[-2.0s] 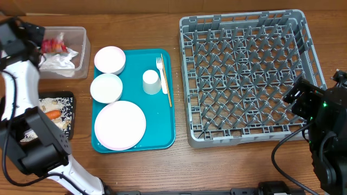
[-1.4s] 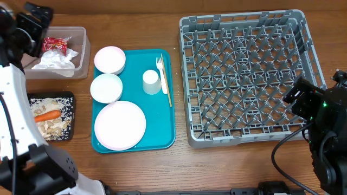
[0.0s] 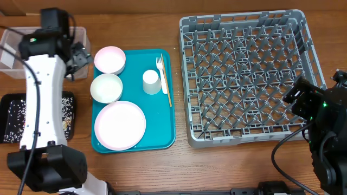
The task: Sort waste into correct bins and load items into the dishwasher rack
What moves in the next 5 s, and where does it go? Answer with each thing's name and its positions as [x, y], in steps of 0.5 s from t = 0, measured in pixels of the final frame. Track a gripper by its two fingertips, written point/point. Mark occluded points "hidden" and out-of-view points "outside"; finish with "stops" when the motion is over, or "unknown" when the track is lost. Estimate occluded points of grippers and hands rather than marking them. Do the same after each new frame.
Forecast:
white cup: [152, 82] [152, 82] [152, 82] [152, 82] [152, 82] [152, 82] [152, 82] [152, 82] [152, 82] hidden [173, 63]
robot's left gripper: [56, 79]/[81, 61] [50, 83]/[74, 63] stops
robot's right gripper: [299, 80]/[335, 97] [301, 73]/[337, 90] [274, 68]/[304, 80] [228, 55]/[246, 58] [161, 58]/[189, 52] [140, 54]/[165, 47] [135, 71]/[158, 63] [137, 78]/[159, 70] [143, 81]/[159, 75] [145, 82]/[160, 77] [149, 59]/[167, 55]

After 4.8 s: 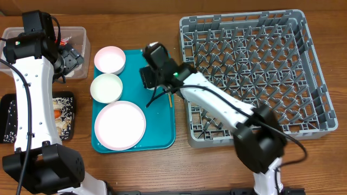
white cup: [152, 79] [205, 39] [305, 55] [301, 68] [289, 73] [285, 75] stops
robot's right gripper: [143, 74]/[159, 68] [208, 35]/[228, 36] [311, 40]/[329, 51] [300, 56]/[315, 67] [290, 57]/[314, 72] [263, 50]/[286, 63] [167, 60]/[190, 56] [149, 79]/[168, 74] [149, 84]/[167, 79] [149, 88]/[167, 83] [147, 96]/[165, 89]

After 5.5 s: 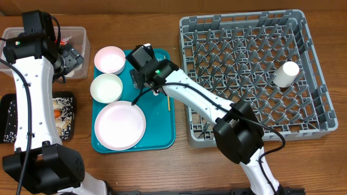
white plastic fork: [158, 77] [158, 77] [158, 77] [158, 77] [158, 77] [158, 77] [158, 77] [157, 79] [172, 56] [187, 46] [191, 58]
robot's right gripper: [139, 76]/[158, 70] [148, 71]/[167, 68] [148, 72]/[165, 71] [147, 77]/[164, 76] [152, 78]/[165, 77] [154, 78]/[164, 77] [155, 79]/[162, 79] [156, 83]/[159, 83] [166, 58]/[169, 58] [194, 44]/[196, 43] [186, 59]/[197, 58]

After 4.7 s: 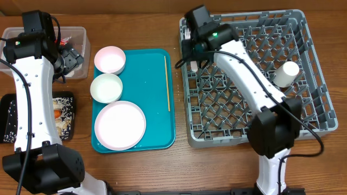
white plastic fork: [191, 50] [192, 63] [192, 69] [192, 69] [192, 69] [192, 69] [192, 69] [192, 69] hidden hidden hidden
wooden chopstick: [167, 83] [167, 83] [167, 83] [162, 86] [158, 87] [158, 87] [160, 79] [191, 51] [199, 52] [198, 64] [196, 73]
robot's right gripper: [191, 54]/[193, 54] [183, 63]/[203, 61] [147, 63]/[167, 59] [151, 81]/[166, 78] [154, 82]/[168, 80] [156, 86]/[158, 86] [158, 81]/[159, 81] [204, 38]/[204, 38] [189, 59]/[204, 58] [174, 56]/[200, 55] [140, 102]/[162, 95]

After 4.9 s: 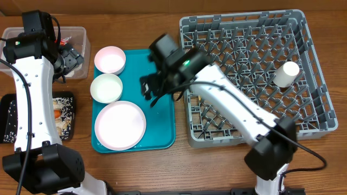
pink plate: [120, 125] [120, 125] [120, 125] [137, 108] [174, 76] [249, 31] hidden [268, 35] [267, 36] [264, 37] [258, 51]
robot's right gripper: [143, 94]/[167, 88] [131, 127]/[151, 118] [141, 126]/[152, 121] [153, 118]/[154, 118] [204, 67]/[204, 67] [291, 31]/[292, 31] [293, 31]/[293, 31] [286, 37]/[287, 37] [285, 38]/[285, 38] [285, 38]/[285, 38] [255, 40]/[281, 39]

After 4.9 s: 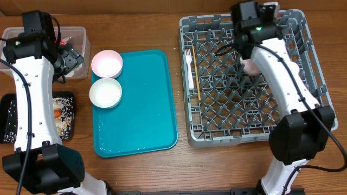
robot's left gripper: [50, 83]/[74, 63] [50, 83]/[74, 63] [50, 83]/[74, 63] [50, 83]/[74, 63] [50, 83]/[74, 63] [50, 83]/[74, 63] [50, 83]/[74, 63] [50, 83]/[74, 63] [48, 72]/[71, 51] [59, 75]/[80, 54] [94, 81]/[119, 71]
robot's right gripper: [266, 39]/[281, 39] [233, 33]/[265, 34] [289, 50]/[291, 50] [272, 66]/[272, 67] [265, 61]/[265, 61] [247, 50]/[247, 50] [191, 55]/[212, 53] [170, 76]/[192, 69] stops

